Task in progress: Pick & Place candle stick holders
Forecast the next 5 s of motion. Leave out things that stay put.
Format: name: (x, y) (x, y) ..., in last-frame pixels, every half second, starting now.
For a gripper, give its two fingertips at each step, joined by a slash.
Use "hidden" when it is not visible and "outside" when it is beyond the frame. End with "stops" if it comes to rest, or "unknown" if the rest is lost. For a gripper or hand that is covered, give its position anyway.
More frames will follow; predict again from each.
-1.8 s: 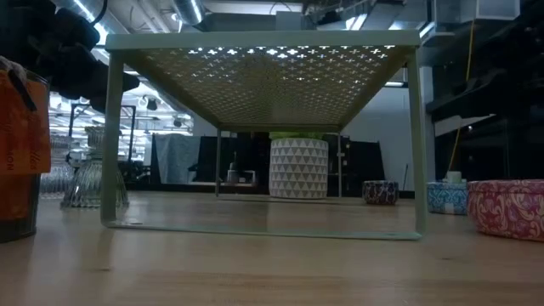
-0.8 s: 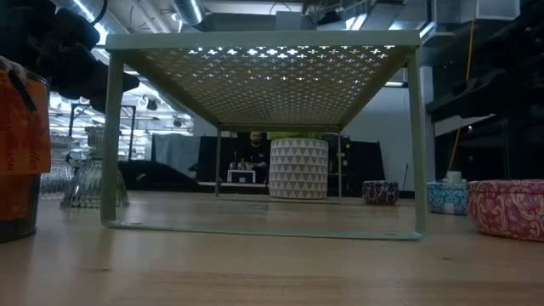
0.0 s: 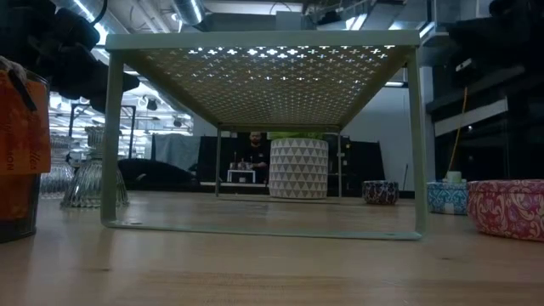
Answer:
robot's right gripper: (454, 19)/(448, 25) (430, 43)/(426, 48) (413, 7)/(409, 11) outside outside/(402, 5) (397, 13)/(393, 18) (391, 94)/(390, 96) (386, 109)/(385, 109) (386, 122)/(386, 123) (379, 153)/(381, 150) (378, 165)/(382, 161)

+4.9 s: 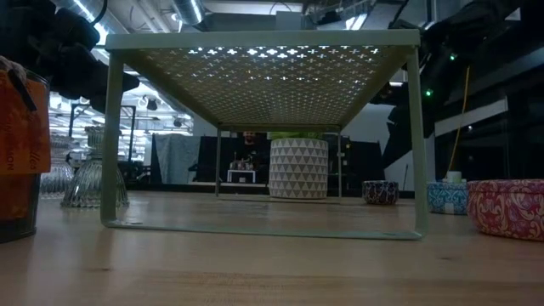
dark patterned candle tin: (380, 192) (380, 192) (380, 192) (380, 192) (380, 178) (381, 159) (378, 134) hidden hidden hidden hidden
robot's right gripper: (381, 162)/(383, 158) (375, 169)/(380, 168) (377, 178)/(385, 178) (375, 189)/(384, 187) (377, 189)/(383, 187) (380, 173)/(386, 175) (372, 126)/(380, 133) (345, 63)/(351, 77) (309, 41)/(315, 57) (285, 63)/(291, 78) (276, 76)/(284, 89)

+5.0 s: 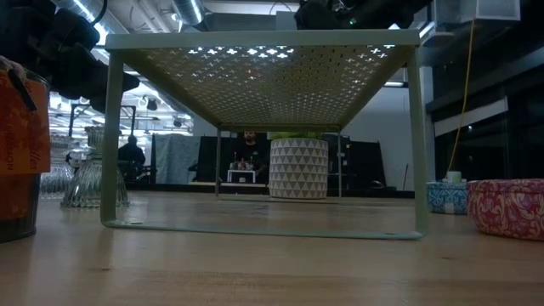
robot's right gripper: (276, 76)/(284, 89) (277, 82)/(284, 95) (279, 85)/(286, 97) (283, 94)/(289, 104) (277, 88)/(283, 99) (282, 93)/(289, 104) (280, 91)/(289, 105) (278, 71)/(285, 88) (304, 8)/(296, 42) (370, 40)/(351, 79) (418, 53)/(400, 88)

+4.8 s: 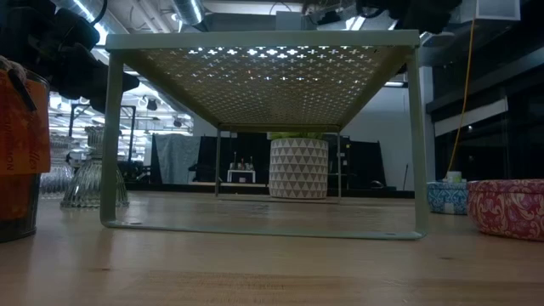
blue patterned candle tin: (449, 198) (449, 198) (449, 198) (449, 198) (449, 198) (449, 198) (449, 198) (448, 197) (447, 176) (412, 126) (393, 96)
robot's right gripper: (407, 36)/(379, 78) (419, 87)/(420, 106) (435, 137)/(442, 145) (446, 180)/(448, 182) (442, 189)/(445, 188) (437, 189)/(445, 188) (451, 200)/(457, 197) (453, 201)/(455, 199) (447, 177)/(446, 181) (410, 124)/(409, 136) (389, 94)/(387, 106)

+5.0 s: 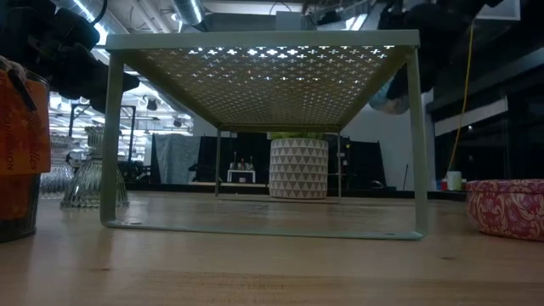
blue patterned candle tin: (393, 96) (371, 86) hidden hidden hidden hidden hidden hidden hidden hidden hidden
robot's right gripper: (389, 94)/(387, 106) (368, 84)/(367, 95) (338, 83)/(337, 91) (328, 96)/(329, 102) (319, 103)/(321, 108) (317, 104)/(317, 108) (313, 99)/(313, 105) (310, 96)/(310, 103) (311, 96)/(310, 103) (311, 96)/(309, 103) (311, 94)/(310, 99)

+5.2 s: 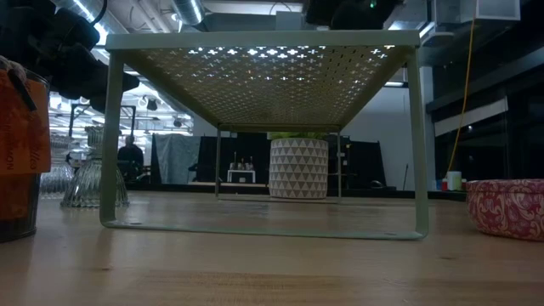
robot's right gripper: (318, 82)/(315, 89) (341, 67)/(339, 86) (370, 69)/(363, 90) (350, 55)/(346, 80) (364, 58)/(373, 82) (380, 81)/(386, 90) (358, 89)/(356, 92) (348, 95)/(347, 96) (346, 94)/(345, 97) (340, 95)/(339, 102) (320, 98)/(322, 105)

